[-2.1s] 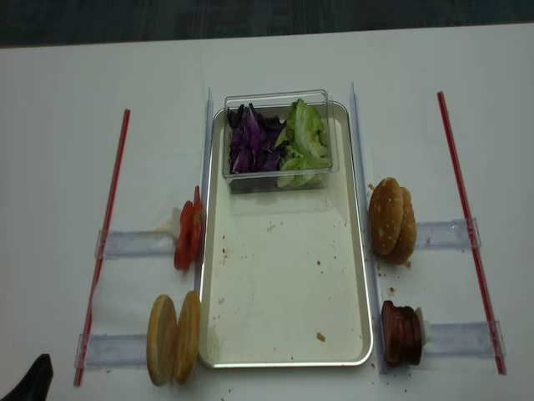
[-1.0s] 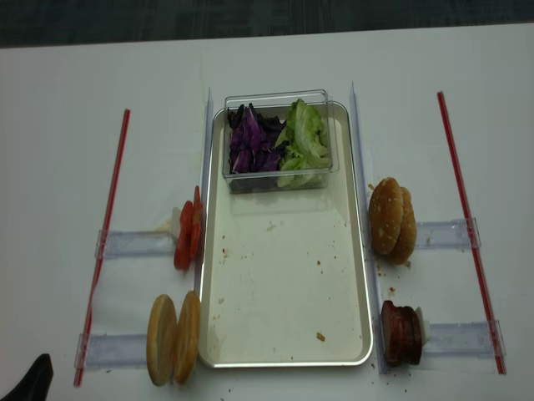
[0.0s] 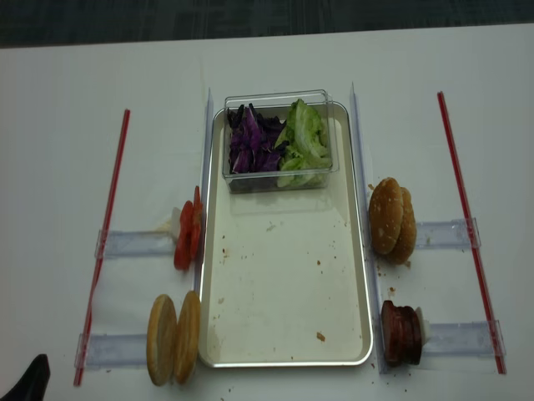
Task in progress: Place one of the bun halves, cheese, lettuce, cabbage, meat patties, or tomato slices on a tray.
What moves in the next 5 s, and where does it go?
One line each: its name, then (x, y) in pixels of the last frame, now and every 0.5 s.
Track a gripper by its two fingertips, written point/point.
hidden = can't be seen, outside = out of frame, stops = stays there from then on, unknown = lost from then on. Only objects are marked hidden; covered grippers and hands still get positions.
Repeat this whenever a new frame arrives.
robot's left gripper: outside/(6, 359) outside/(1, 374) outside/(0, 369) outside/(8, 362) outside/(18, 359) outside/(35, 359) outside/(41, 364) outside/(44, 364) (9, 366)/(53, 361) (28, 338)/(69, 336) (68, 319)/(108, 319)

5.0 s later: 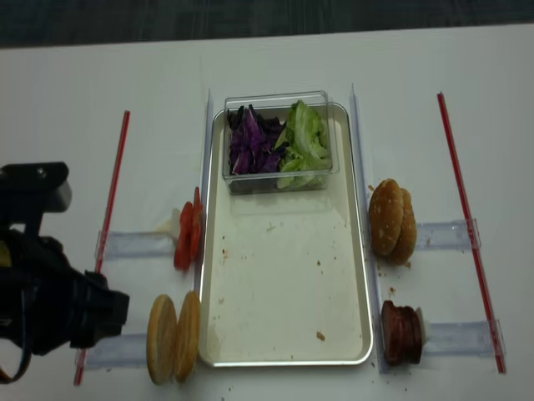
plain bun half: (188, 338) (188, 338) (188, 338) (188, 338) (188, 338) (187, 332) (185, 322) (184, 308) (184, 285) (190, 264) (209, 260)
robot's left gripper: (68, 319)/(108, 319) (134, 335)/(173, 340) (174, 346)/(211, 354) (186, 343)/(221, 349) (179, 337)/(213, 344) (180, 334)/(204, 339) (178, 332)/(193, 336) (174, 308)/(187, 312) (182, 286)/(195, 290) (184, 265)/(197, 267) (210, 269)/(221, 270)

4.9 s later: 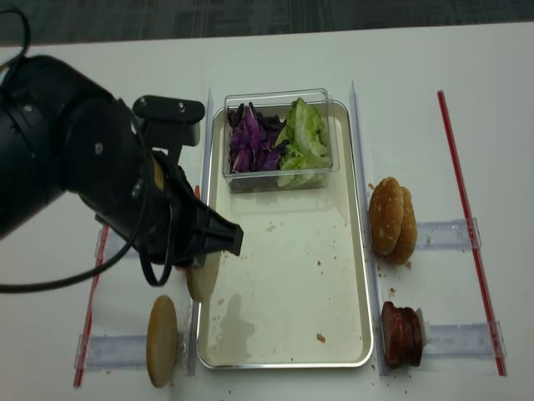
plain bun half: (203, 255) (230, 270) (262, 254) (281, 239) (292, 244) (291, 254) (290, 263) (289, 269) (287, 270) (285, 272) (285, 277)
robot's left gripper: (204, 258)/(216, 260) (234, 269)/(244, 270) (271, 256)/(280, 254) (298, 246)/(306, 243) (309, 246)/(316, 242) (310, 257)/(317, 253) (307, 266)/(313, 262) (303, 269)/(309, 266) (298, 272)/(316, 262) (296, 274)/(318, 262) (284, 282)/(309, 272)

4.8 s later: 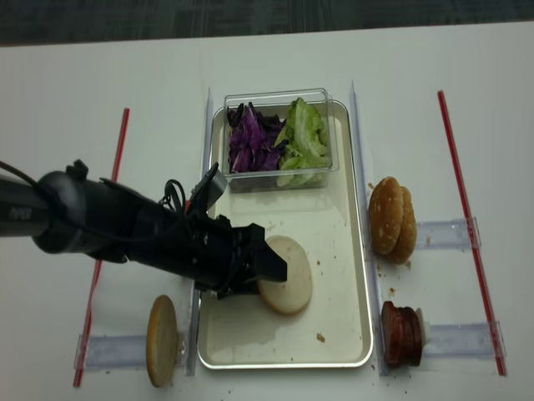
robot's left gripper: (292, 283)/(315, 272) (277, 283)/(302, 274) (269, 283)/(295, 277) (245, 278)/(275, 277) (207, 278)/(240, 282) (165, 243)/(200, 249) (133, 233)/(169, 242) (55, 216)/(94, 221) (23, 216)/(63, 217) (12, 253)/(53, 254) outside/(42, 292)

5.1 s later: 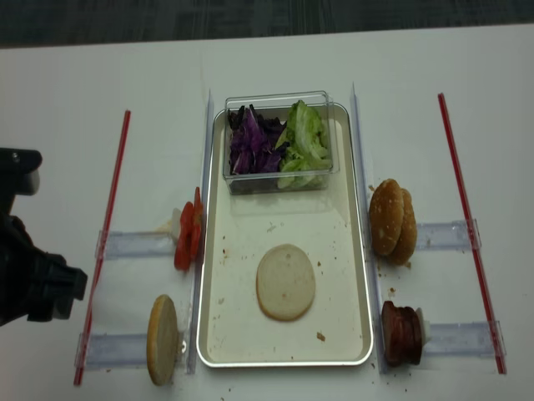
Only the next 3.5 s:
robot's left gripper: outside/(41, 301) outside/(36, 345) outside/(34, 363) outside/(29, 356) outside/(16, 351) outside outside outside

